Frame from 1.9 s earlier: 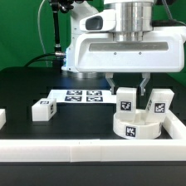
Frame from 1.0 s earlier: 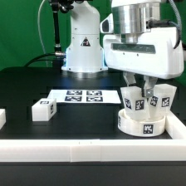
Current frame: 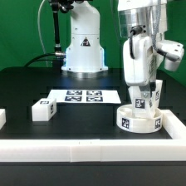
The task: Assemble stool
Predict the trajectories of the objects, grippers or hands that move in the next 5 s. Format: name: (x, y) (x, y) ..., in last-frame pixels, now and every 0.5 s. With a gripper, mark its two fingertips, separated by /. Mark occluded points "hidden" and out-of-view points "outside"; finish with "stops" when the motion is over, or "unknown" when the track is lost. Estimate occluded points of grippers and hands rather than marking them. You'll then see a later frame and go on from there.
gripper: (151, 91)/(148, 97) (156, 80)/(152, 88) (152, 79)/(157, 87) (145, 78)/(168, 82) (142, 80)/(174, 81) (131, 84)/(165, 82) (136, 86)/(165, 81) (136, 88)/(160, 82) (139, 94)/(155, 87) (141, 95)/(152, 90) (141, 94)/(152, 91)

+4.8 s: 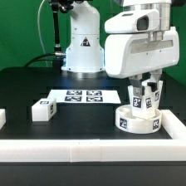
white stool leg: (142, 102) (143, 102) (148, 102) (155, 102) (160, 102) (162, 103) (160, 103) stops
white stool leg: (151, 96) (151, 96) (148, 95) (142, 96) (138, 96) (134, 97) (133, 98) stops
gripper: (142, 94)/(151, 91) (140, 94)/(153, 91) (140, 93)/(157, 92) (148, 92)/(164, 93) (158, 90)/(171, 92) (157, 90)/(173, 93) (156, 78)/(179, 80) (153, 79)/(184, 79) (153, 80)/outside (153, 81)/(182, 77) (156, 82)/(175, 77)

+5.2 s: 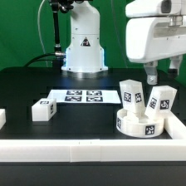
white stool leg: (133, 98) (133, 98) (133, 98) (133, 98) (133, 98) (134, 98) (136, 97) stops
gripper: (156, 82)/(172, 77) (161, 86)/(164, 80) (164, 91)/(154, 84) (165, 95)/(150, 87) (162, 93)/(154, 90) (159, 93)/(156, 90) (153, 92)/(159, 89) (146, 92)/(166, 89) (128, 78)/(149, 76) (117, 77)/(139, 74) (82, 80)/(106, 77)

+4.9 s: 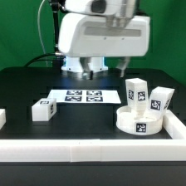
white stool leg: (44, 109) (44, 109) (44, 109) (44, 109) (44, 109) (44, 109) (44, 109) (44, 109) (44, 109) (44, 109) (48, 105)
gripper: (92, 78)/(116, 77) (71, 80)/(96, 78) (55, 80)/(84, 80) (53, 82)/(84, 84) (27, 92)/(57, 92) (31, 94)/(60, 93) (34, 102)/(62, 100) (27, 103)/(55, 102) (26, 103)/(54, 103) (26, 102)/(53, 104) (34, 108)/(49, 109)

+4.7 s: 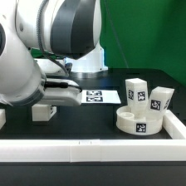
white stool leg: (44, 109) (50, 101) (56, 93) (61, 85) (74, 80) (72, 84) (93, 81) (91, 82) (102, 75) (96, 80) (120, 81)
gripper: (28, 102)/(53, 104) (36, 108)/(50, 109) (49, 88)/(63, 89) (53, 82)/(68, 81) (63, 77)/(79, 77) (64, 78)/(80, 78) (80, 72)/(97, 71) (79, 71)/(95, 71) (92, 62)/(109, 62) (89, 66)/(105, 65) (107, 69)/(123, 68)

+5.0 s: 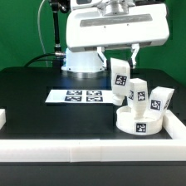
white stool leg: (120, 81) (120, 81) (131, 87) (130, 88) (123, 92) (130, 90) (130, 91) (129, 93) (127, 95) (126, 98) (125, 100)
gripper: (107, 69)/(123, 68) (111, 69)/(127, 68) (119, 75)/(135, 74) (121, 76)/(137, 74) (112, 80)/(128, 77) (121, 79)/(136, 76) (121, 80)/(137, 77) (120, 81)/(136, 78) (118, 85)/(134, 82) (117, 87)/(133, 85) (115, 90)/(131, 87)

